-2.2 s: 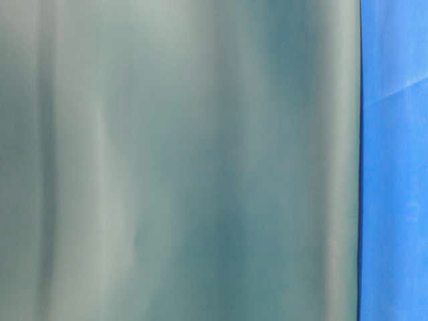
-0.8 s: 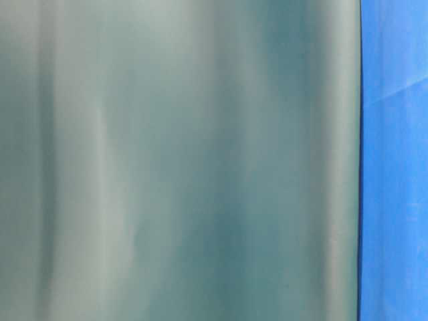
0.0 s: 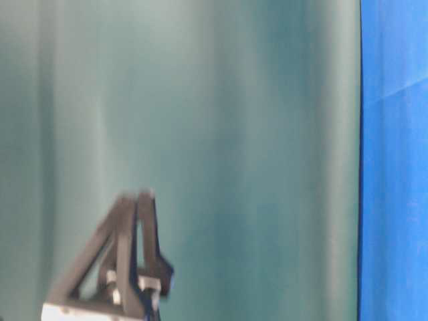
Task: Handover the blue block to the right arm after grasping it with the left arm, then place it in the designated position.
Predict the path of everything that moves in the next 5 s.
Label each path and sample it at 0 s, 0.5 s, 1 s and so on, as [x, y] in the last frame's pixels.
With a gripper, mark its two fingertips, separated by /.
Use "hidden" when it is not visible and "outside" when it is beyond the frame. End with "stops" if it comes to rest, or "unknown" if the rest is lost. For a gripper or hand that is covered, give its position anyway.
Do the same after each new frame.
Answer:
left gripper: [127, 195]/[147, 192] [159, 87]/[173, 103] [208, 82]/[215, 100] [270, 100]/[265, 111] [270, 100]/[264, 111] [270, 100]/[264, 111] [322, 98]/[310, 112] [408, 96]/[384, 115] [427, 98]/[425, 119] [427, 106]/[427, 124] [427, 105]/[427, 122]

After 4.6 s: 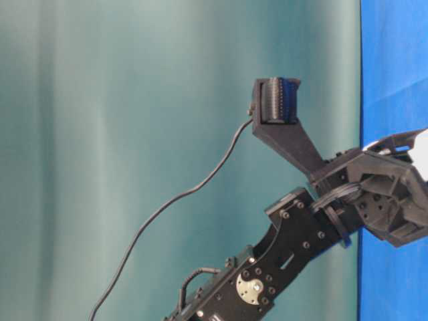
blue block: hidden hidden hidden [285, 135] [212, 135] [193, 135] [194, 135] [188, 139] [159, 159] [136, 178] [124, 195]
left gripper: [427, 107]/[427, 124] [427, 104]/[427, 121] [382, 116]/[379, 129] [324, 131]/[317, 140] [238, 132]/[233, 140] [218, 132]/[215, 140] [219, 133]/[215, 141] [213, 136]/[210, 145] [181, 152]/[183, 163] [156, 168]/[162, 179] [140, 184]/[151, 192]

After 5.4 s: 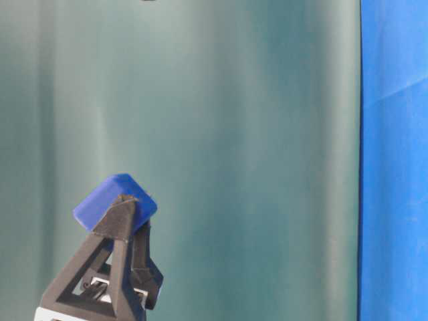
blue block: [115, 209] [114, 209] [114, 209] [114, 209] [114, 209] [114, 209] [114, 209] [114, 209] [112, 209] [110, 209] [105, 211]
right gripper: outside outside outside outside outside [72, 22]/[154, 13] [71, 81]/[154, 71] [70, 177]/[154, 165] [77, 211]/[154, 198] [81, 237]/[153, 224] [77, 241]/[150, 226]

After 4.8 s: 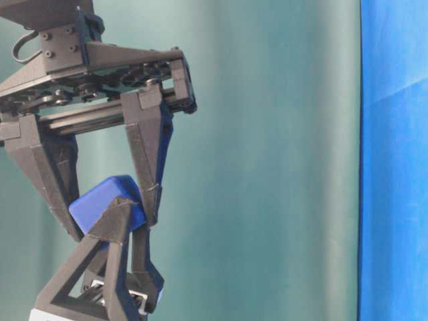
blue block: [108, 210] [102, 211] [102, 210] [96, 126] [102, 77] [106, 65] [104, 53] [101, 41] [102, 41] [107, 39] [130, 31]
left gripper: [125, 199]/[142, 204] [124, 200]/[148, 195] [123, 200]/[148, 194] [115, 216]/[141, 207] [112, 225]/[139, 215] stops
right gripper: [79, 241]/[152, 225] [74, 242]/[147, 227] [76, 240]/[146, 225] [71, 154]/[139, 139] [80, 107]/[145, 88] [86, 96]/[134, 74] [92, 80]/[113, 63] [98, 65]/[96, 54] [99, 64]/[97, 54] [103, 63]/[102, 53] [126, 54]/[129, 42]

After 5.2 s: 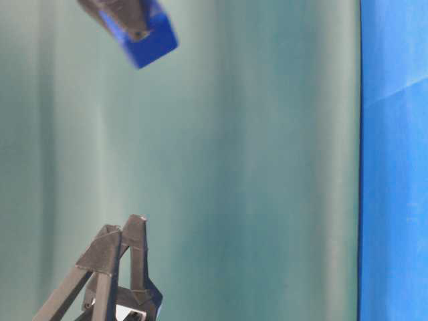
blue block: [139, 28] [190, 2] [190, 2] [190, 2] [241, 38] [339, 88] [418, 128] hidden hidden hidden hidden
right gripper: [136, 51]/[140, 38] [186, 26]/[196, 6] [185, 27]/[196, 7] [185, 27]/[196, 7] [235, 64]/[255, 47] [335, 112]/[351, 97] [418, 152]/[427, 137] [427, 155]/[427, 139] [427, 152]/[427, 137] [427, 144]/[427, 135] [427, 141]/[427, 124]

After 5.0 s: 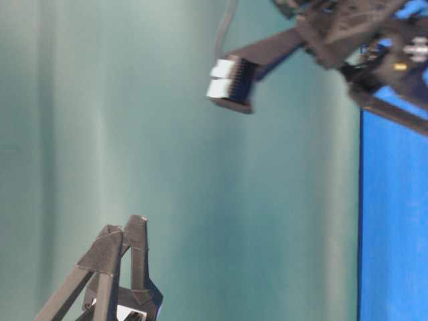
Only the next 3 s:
right gripper: [427, 141]/[427, 124] [295, 104]/[299, 84] [194, 65]/[192, 38] [154, 58]/[148, 29] [141, 72]/[136, 48] [137, 83]/[133, 62] [139, 84]/[136, 63]

